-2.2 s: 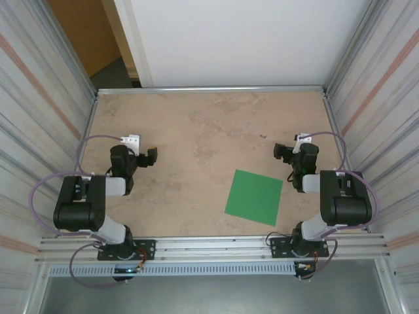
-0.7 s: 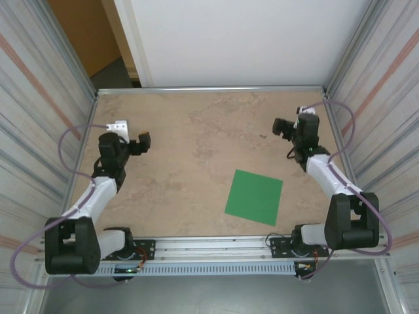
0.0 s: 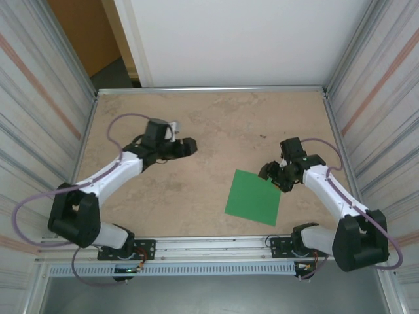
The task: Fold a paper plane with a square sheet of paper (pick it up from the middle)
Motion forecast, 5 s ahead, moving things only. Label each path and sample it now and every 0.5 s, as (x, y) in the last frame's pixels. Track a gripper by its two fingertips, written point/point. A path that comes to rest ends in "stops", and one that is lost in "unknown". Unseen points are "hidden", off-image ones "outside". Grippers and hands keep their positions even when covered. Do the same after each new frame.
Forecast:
green square sheet of paper: (254, 197) (254, 197) (243, 191) (216, 175) (209, 170) (209, 170) (209, 169) (208, 168) stops
robot's left gripper: (183, 150)/(196, 147) (209, 166)/(217, 165) (200, 166)/(206, 163) (181, 164)/(185, 161) (190, 165)/(193, 163) (193, 167)/(195, 166) (193, 170)/(195, 168) (196, 169)/(197, 168) (201, 168)/(203, 166) (201, 167)/(208, 161) (201, 166)/(211, 159)
robot's right gripper: (261, 177)/(273, 185) (266, 197)/(272, 201) (263, 196)/(268, 200) (228, 173)/(232, 175) (228, 158)/(232, 160) (226, 163)/(230, 165) (225, 164)/(228, 166) (219, 165)/(222, 166) (215, 165)/(218, 166) stops

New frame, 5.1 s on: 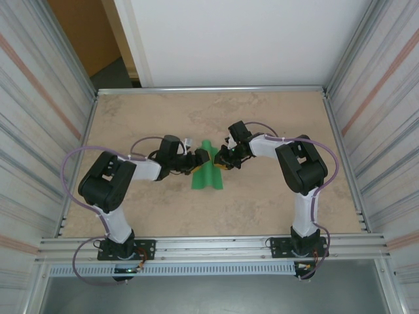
green square sheet of paper: (207, 166) (205, 160) (202, 154) (205, 152) (208, 150) (220, 147) (236, 143) (235, 158) (214, 163) (209, 163) (210, 163)
robot's left gripper: (201, 166)/(211, 159) (200, 168)/(209, 163) (200, 159)/(203, 157) (205, 146)/(207, 144) (205, 148)/(207, 146) (205, 148)/(207, 146) (182, 151)/(188, 142) (170, 160)/(181, 148) (182, 173)/(195, 162) (194, 168)/(206, 162) (199, 165)/(207, 162)
robot's right gripper: (215, 165)/(217, 166) (212, 165)/(215, 167) (223, 152)/(230, 158) (217, 144)/(224, 150) (217, 145)/(220, 148) (218, 147)/(219, 147) (242, 140)/(242, 140) (233, 145)/(233, 145) (213, 154)/(213, 154) (217, 159)/(217, 159) (216, 160)/(216, 160)

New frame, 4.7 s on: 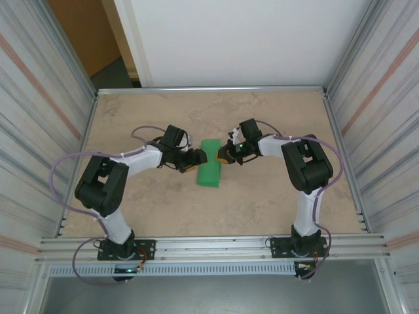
robot's left gripper: (196, 167)/(207, 162) (199, 165)/(206, 163) (200, 168)/(207, 167) (200, 169)/(208, 167) (200, 169)/(208, 167) (199, 170)/(208, 168) (199, 171)/(208, 169) (199, 172)/(208, 169) (199, 172)/(208, 169) (200, 169)/(209, 166) (196, 152)/(203, 149)
robot's right gripper: (216, 159)/(216, 159) (215, 160)/(216, 160) (221, 160)/(224, 163) (232, 158)/(235, 161) (230, 161)/(233, 164) (228, 162)/(232, 165) (226, 163)/(230, 165) (220, 163)/(223, 165) (218, 164)/(219, 165) stops

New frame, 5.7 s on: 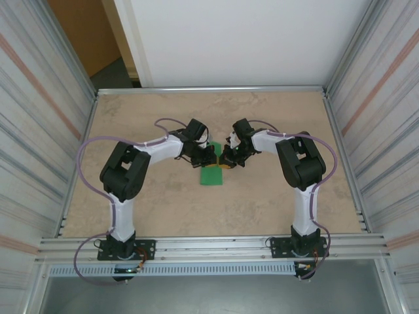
robot's left gripper: (216, 164)/(216, 164) (212, 163)/(212, 163) (198, 165)/(198, 165) (208, 160)/(208, 160) (199, 159)/(199, 159) (210, 154)/(210, 154) (202, 152)/(202, 152) (207, 146)/(207, 146) (207, 145)/(207, 144) (194, 136)/(194, 136) (210, 163)/(210, 163)

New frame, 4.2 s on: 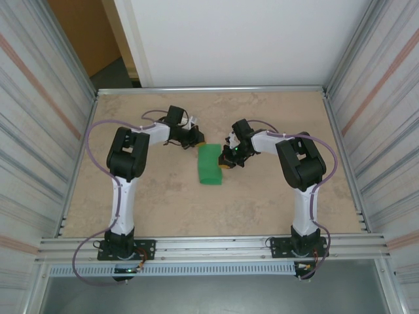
robot's left gripper: (205, 142)/(205, 142) (202, 142)/(202, 142) (207, 166)/(207, 166) (193, 170)/(193, 170) (207, 175)/(207, 175) (193, 181)/(193, 181) (206, 181)/(206, 181) (196, 183)/(196, 183) (205, 161)/(207, 160) stops
robot's right gripper: (220, 168)/(220, 168) (220, 168)/(220, 168) (220, 168)/(220, 168) (220, 168)/(220, 168) (220, 168)/(220, 168) (220, 168)/(220, 168) (220, 168)/(220, 168) (220, 167)/(220, 167) (225, 157)/(231, 160) (233, 169)/(238, 172) (226, 173)/(231, 176)

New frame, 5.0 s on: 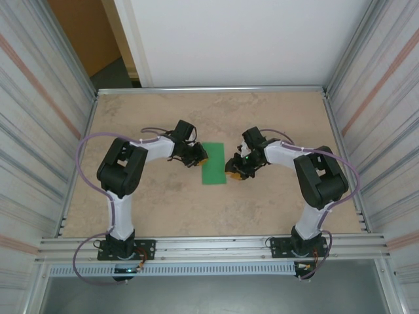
robot's left gripper: (205, 161)/(207, 160) (205, 161)/(206, 160) (205, 162)/(207, 160) (205, 162)/(207, 160) (205, 162)/(207, 161) (205, 162)/(207, 161) (207, 158)/(209, 156) (212, 155)/(213, 155) (213, 159)/(214, 158) stops
robot's right gripper: (225, 173)/(231, 176) (223, 178)/(228, 181) (222, 180)/(226, 182) (220, 177)/(224, 179) (219, 171)/(225, 174) (221, 175)/(224, 176) (226, 176)/(226, 176) (230, 178)/(230, 178) (223, 174)/(223, 174) (218, 170)/(218, 170) (216, 170)/(216, 170)

